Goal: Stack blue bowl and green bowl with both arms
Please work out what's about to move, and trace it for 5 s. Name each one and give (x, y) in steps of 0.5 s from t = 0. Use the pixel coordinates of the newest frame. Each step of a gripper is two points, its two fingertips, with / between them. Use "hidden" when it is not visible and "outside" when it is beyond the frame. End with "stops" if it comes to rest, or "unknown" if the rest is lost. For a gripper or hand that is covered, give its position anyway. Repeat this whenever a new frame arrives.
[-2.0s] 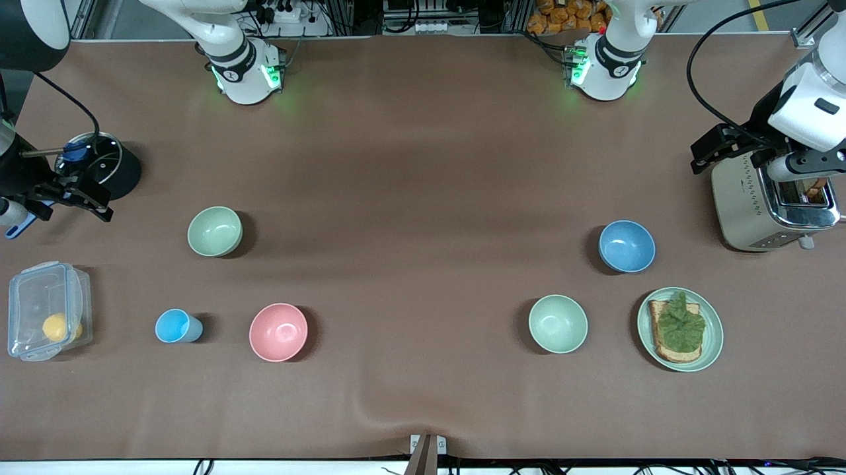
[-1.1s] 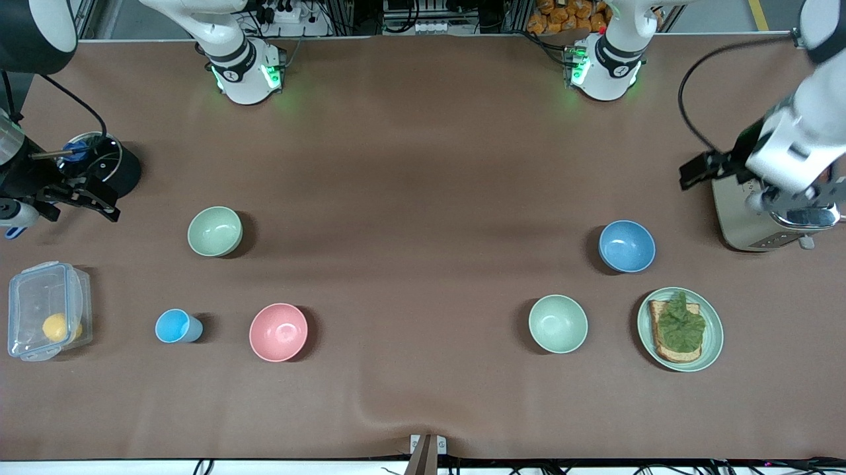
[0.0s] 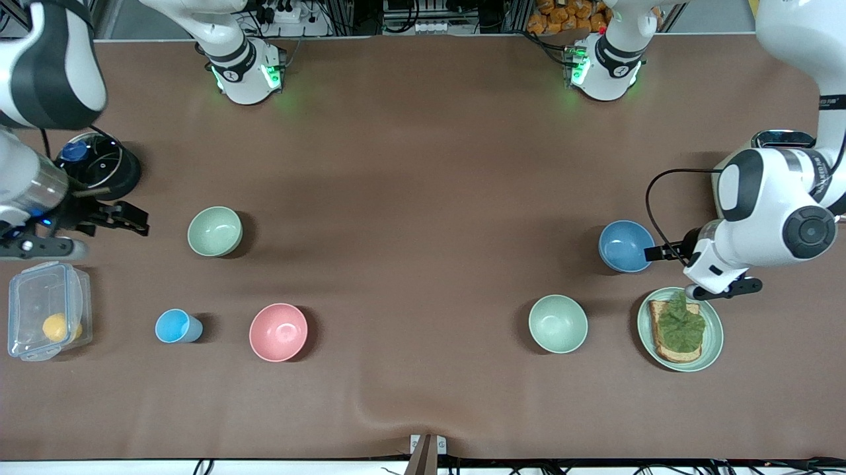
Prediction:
green bowl: (214, 232) (214, 232) (214, 232) (214, 232) (229, 234) (260, 238) (313, 237) (370, 229) (410, 226) (427, 226) (427, 227)
blue bowl: (627, 247) (627, 247) (627, 247) (627, 247) (628, 251) (632, 258) (639, 266) (622, 272) (579, 268) (563, 265) (550, 259)
robot's left gripper: (649, 255)/(688, 248) (641, 251)/(678, 247) (641, 250)/(675, 247) (637, 248)/(666, 246) (646, 248)/(651, 247) (652, 253)/(654, 253) (667, 264)/(669, 264) (649, 272)/(651, 272) (600, 264)/(602, 263) (592, 262)/(595, 261) (575, 255)/(577, 255)
robot's right gripper: (96, 232)/(145, 232) (142, 248)/(184, 247) (159, 246)/(193, 240) (182, 250)/(210, 245) (200, 247)/(204, 246) (227, 242)/(229, 242) (294, 232)/(296, 232) (353, 220)/(355, 221) (396, 214)/(397, 216) (410, 216)/(411, 218) (392, 216)/(406, 229)

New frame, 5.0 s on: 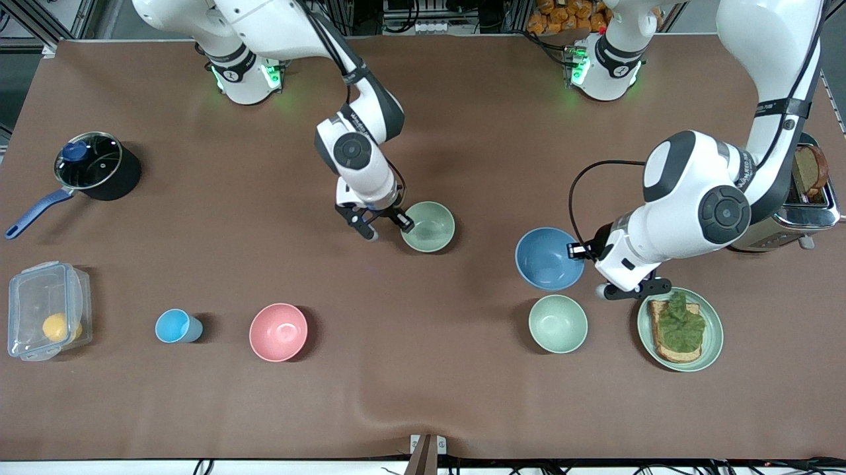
blue bowl: (550, 259) (523, 250) (482, 239) (457, 234) (437, 232) (427, 228) stops
robot's left gripper: (575, 255)/(577, 255) (549, 244)/(551, 244) (504, 230)/(506, 230) (479, 226)/(481, 226) (457, 221)/(459, 220) (448, 215)/(450, 215) (441, 212)/(443, 211) (442, 211)/(444, 211) (436, 218)/(451, 210) (433, 227)/(464, 209) (528, 225)/(566, 206)
robot's right gripper: (391, 215)/(405, 229) (367, 213)/(384, 242) (377, 226)/(387, 256) (385, 230)/(392, 261) (391, 231)/(396, 262) (391, 230)/(396, 262) (392, 230)/(396, 262) (392, 230)/(397, 262) (392, 230)/(396, 262) (383, 227)/(390, 260) (319, 215)/(332, 249)

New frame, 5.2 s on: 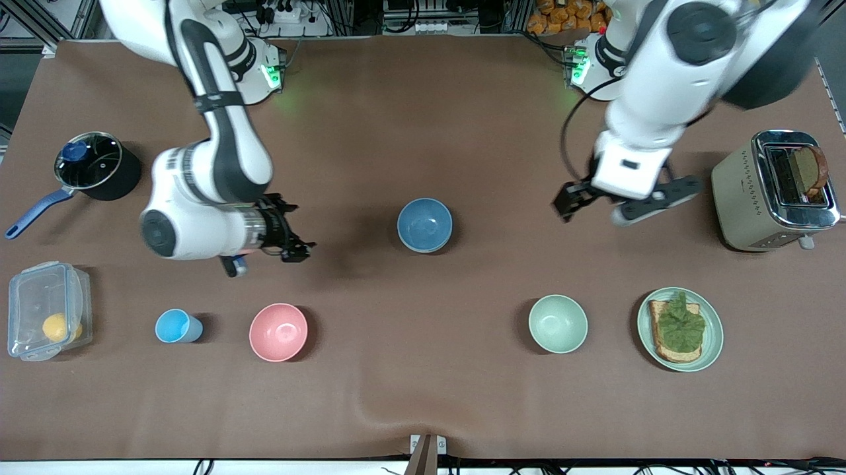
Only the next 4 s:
robot's left gripper: (566, 218)/(608, 200) (644, 209)/(692, 191) (701, 192)/(754, 181) (709, 176)/(766, 173) (712, 167)/(769, 165) stops
robot's right gripper: (297, 209)/(313, 244) (248, 208)/(267, 242) (156, 209)/(183, 236) (107, 203)/(142, 222) (47, 181)/(86, 193) (53, 186)/(95, 196) (59, 188)/(102, 198) (51, 191)/(97, 202) (51, 196)/(100, 206)

